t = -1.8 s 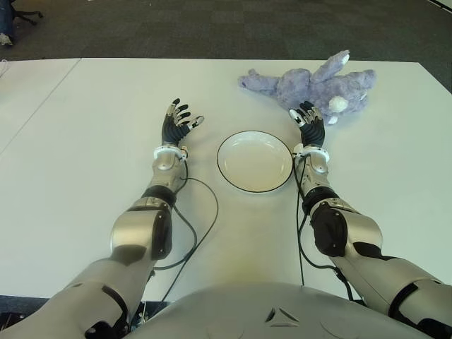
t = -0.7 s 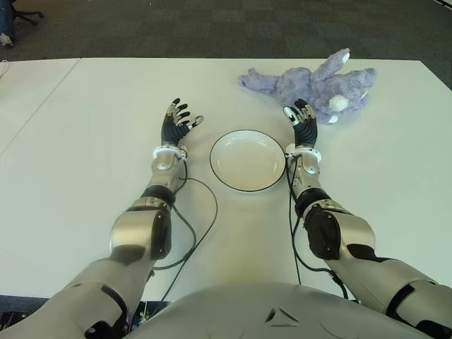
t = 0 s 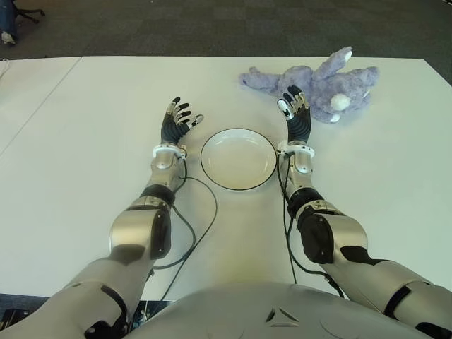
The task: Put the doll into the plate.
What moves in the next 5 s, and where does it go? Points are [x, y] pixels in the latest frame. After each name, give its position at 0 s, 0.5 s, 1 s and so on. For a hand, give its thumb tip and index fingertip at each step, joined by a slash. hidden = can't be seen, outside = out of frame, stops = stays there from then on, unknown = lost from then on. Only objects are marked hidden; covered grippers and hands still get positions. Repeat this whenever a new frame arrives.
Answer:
right robot hand: [279, 101]/[291, 87] [280, 96]/[293, 75] [288, 72]/[305, 44] [299, 29]/[323, 4] [299, 22]/[330, 0] [298, 50]/[328, 11] [299, 83]/[317, 44] [308, 108]/[317, 72] [315, 112]/[321, 80] [325, 114]/[329, 85] [334, 114]/[337, 85]

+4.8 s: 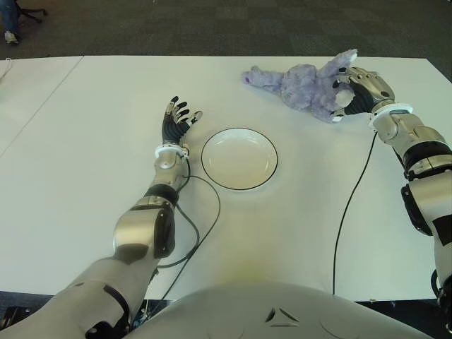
purple plush rabbit: [319, 88] [318, 88] [317, 88] [317, 88] [317, 88] [317, 89] [316, 89] [311, 89] stops
right robot hand: [331, 114]/[334, 85] [337, 113]/[342, 85] [343, 112]/[349, 86] [343, 111]/[353, 88] [341, 111]/[353, 88] [338, 114]/[352, 90] [335, 114]/[350, 90] [332, 112]/[343, 92] [336, 110]/[344, 93] [339, 108]/[346, 92] [341, 106]/[347, 90]

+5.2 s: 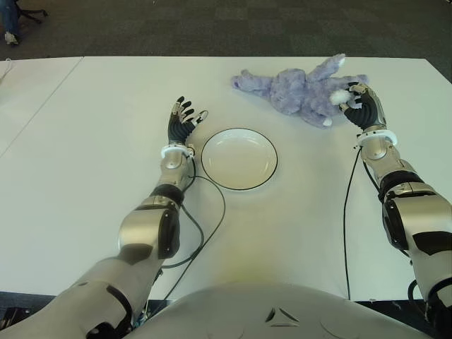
purple plush rabbit: [307, 91] [297, 92] [295, 90] [294, 88] [293, 83] [291, 100] [290, 109] stops
right robot hand: [340, 105]/[347, 89] [335, 93]/[340, 69] [335, 87]/[338, 62] [335, 83]/[336, 57] [337, 69]/[336, 43] [342, 51]/[338, 38] [345, 30]/[340, 24] [353, 22]/[340, 18] [352, 21]/[334, 19] [326, 65]/[311, 43] [300, 109]/[288, 67]

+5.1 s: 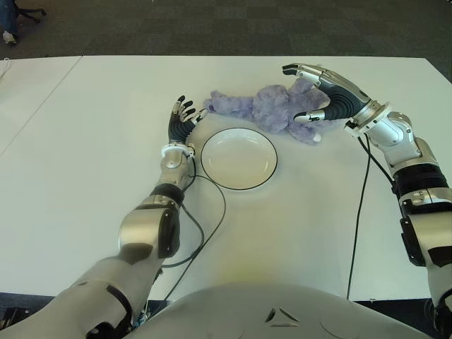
purple plush rabbit: [290, 109] [290, 109] [290, 109] [290, 109] [290, 109] [289, 108] [284, 109] [264, 111] [251, 114] [251, 114] [256, 113]
right robot hand: [295, 118]/[283, 72] [295, 121]/[285, 77] [301, 120]/[297, 76] [313, 114]/[315, 71] [325, 109]/[333, 66] [315, 115]/[325, 75] [299, 124]/[308, 86] [276, 129]/[283, 94] [261, 133]/[266, 102] [268, 132]/[268, 102] [278, 129]/[273, 100]

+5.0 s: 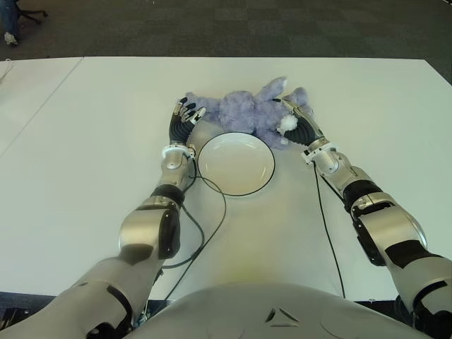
purple plush rabbit: [256, 113] [285, 81] [319, 24] [323, 21] [328, 18] [298, 74] [277, 114] stops
right robot hand: [278, 129]/[273, 100] [309, 95]/[313, 60] [362, 44]/[376, 0] [379, 26]/[401, 0] [397, 9]/[426, 0] [352, 38]/[362, 20] [312, 65]/[307, 39] [300, 73]/[292, 53] [298, 77]/[288, 60] [277, 93]/[270, 76] [280, 115]/[276, 69]

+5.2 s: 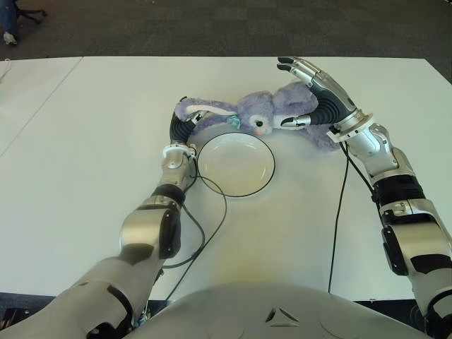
right robot hand: [282, 124]/[278, 66] [283, 122]/[281, 66] [284, 119]/[284, 64] [287, 106]/[291, 51] [291, 93]/[299, 37] [287, 95]/[294, 56] [281, 101]/[287, 62] [279, 112]/[281, 79] [278, 118]/[281, 90] [281, 120]/[284, 93] [282, 121]/[285, 97]

